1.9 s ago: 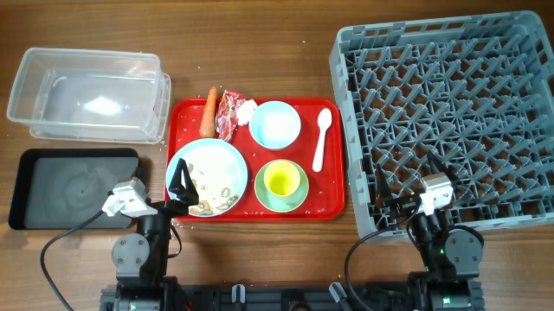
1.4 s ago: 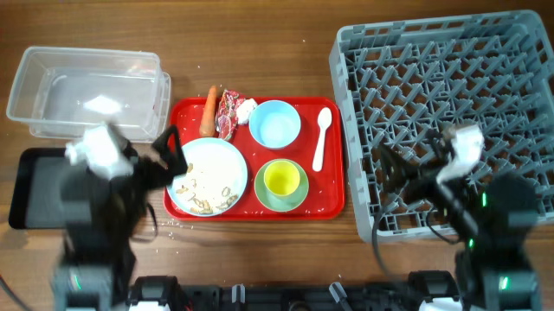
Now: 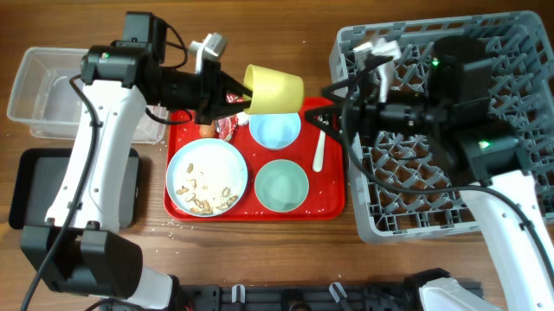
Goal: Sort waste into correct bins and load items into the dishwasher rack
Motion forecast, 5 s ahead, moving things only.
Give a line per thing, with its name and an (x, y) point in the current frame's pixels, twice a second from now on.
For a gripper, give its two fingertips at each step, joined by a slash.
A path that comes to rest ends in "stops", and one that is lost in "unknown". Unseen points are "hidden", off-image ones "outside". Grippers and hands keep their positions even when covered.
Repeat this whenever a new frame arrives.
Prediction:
yellow cup: (274, 90) (287, 97) (280, 90) (299, 95) (371, 123) (387, 171) stops
green bowl: (281, 186) (281, 186) (281, 186) (281, 186) (281, 186) (281, 186) (283, 186) (287, 187) hidden (453, 73) (442, 72)
robot's left gripper: (261, 101)/(261, 101) (280, 113)/(280, 113) (276, 103)/(276, 103) (278, 102)/(278, 97) (244, 98)/(260, 79) (241, 100)/(259, 82) (78, 134)/(114, 92) (66, 138)/(102, 94) stops
robot's right gripper: (307, 116)/(322, 93) (288, 120)/(302, 93) (289, 117)/(294, 96) (289, 110)/(293, 90) (380, 141)/(408, 144) (376, 136)/(408, 143) (304, 180)/(323, 178) (356, 132)/(357, 132) (482, 94)/(483, 94) (458, 86)/(460, 86) (477, 72)/(477, 72)

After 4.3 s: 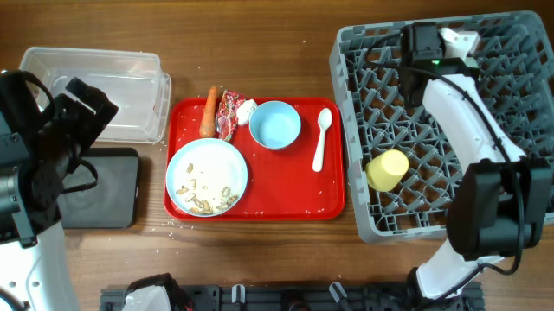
green bowl: (459, 73) (442, 71) (443, 73) (445, 75) (441, 80) (421, 94) (410, 102) stops
light blue bowl: (274, 125) (274, 125) (274, 126) (274, 126) (273, 128) (273, 134) (273, 137) hidden hidden (511, 84) (494, 81)
robot's right gripper: (475, 86)/(476, 86) (460, 73)/(460, 73) (468, 86)/(469, 86) (458, 78)/(459, 78) (439, 103)/(453, 101) (285, 127)/(309, 124) (339, 96)/(340, 96) (546, 92)/(546, 92) (493, 82)/(498, 82) (534, 81)/(535, 81) (525, 67)/(525, 67)

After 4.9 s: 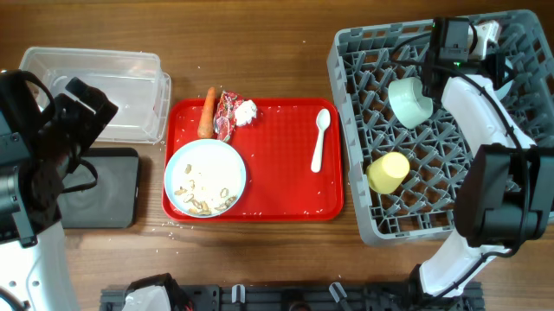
light blue bowl: (492, 79) (499, 86) (477, 91) (454, 97) stops
white plastic spoon: (320, 140) (320, 140) (320, 140) (320, 140) (343, 124) (366, 107) (364, 121) stops
robot's left gripper: (66, 138)/(102, 94) (66, 138)/(102, 94) (66, 138)/(102, 94) (66, 138)/(102, 94) (66, 138)/(102, 94) (66, 138)/(102, 94) (66, 138)/(102, 94) (66, 138)/(102, 94) (66, 138)/(102, 94) (200, 108)/(235, 96) (237, 101)/(237, 100)
robot's right gripper: (515, 75)/(516, 75) (522, 78)/(522, 78) (461, 57)/(496, 45) (293, 132)/(315, 130) (316, 146)/(318, 146) (361, 104)/(369, 103) (355, 119)/(405, 104) (377, 163)/(426, 150) (370, 169)/(414, 156) stops

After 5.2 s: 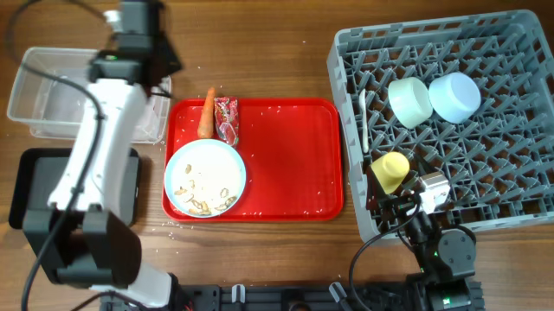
red candy wrapper: (227, 121) (227, 121) (227, 121) (212, 111) (138, 88) (131, 87) (131, 87) (131, 87) hidden (131, 87) (131, 87)
carrot: (207, 114) (207, 114) hidden (201, 114) (201, 114) (201, 114) hidden hidden hidden (104, 156) (100, 190)
robot's left gripper: (157, 61)/(157, 61) (176, 86)/(210, 78) (213, 118)/(240, 115) (212, 101)/(212, 101) (120, 96)/(147, 80) (194, 122)/(212, 123) (172, 82)/(192, 78) (187, 129)/(207, 127) (172, 98)/(184, 96) (92, 194)/(97, 183) (148, 165)/(167, 148)

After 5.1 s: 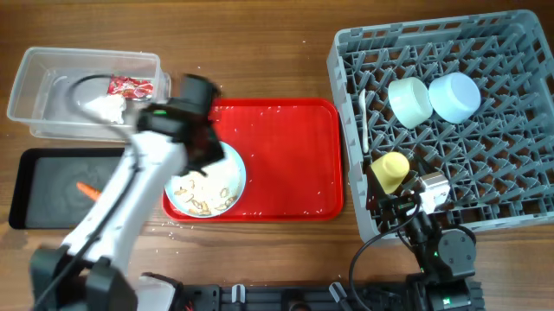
light blue plate: (205, 178) (209, 178) (210, 178) (209, 170) (209, 155) (142, 152) (90, 154) (177, 100) (268, 60) (355, 69) (369, 71)
rice and peanut scraps: (203, 190) (208, 190) (209, 190) (208, 182) (208, 168) (142, 166) (100, 191) (99, 187) stops
robot's left gripper: (189, 164)/(211, 155) (238, 178)/(243, 178) (241, 164)/(250, 164) (250, 178)/(254, 179) (246, 162)/(246, 162) (178, 128)/(178, 128) (96, 131)/(96, 131) (65, 139)/(65, 139) (288, 49)/(288, 49) (354, 58)/(354, 57) (213, 97)/(249, 80)

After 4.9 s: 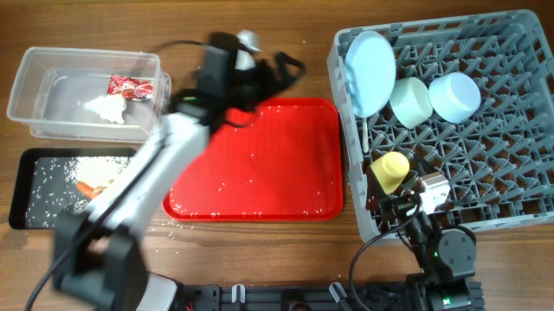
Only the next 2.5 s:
light blue plate: (370, 73) (367, 65) stops
robot's left gripper: (273, 88)/(303, 69) (96, 198)/(147, 178) (133, 163)/(181, 164) (162, 163)/(205, 171) stops

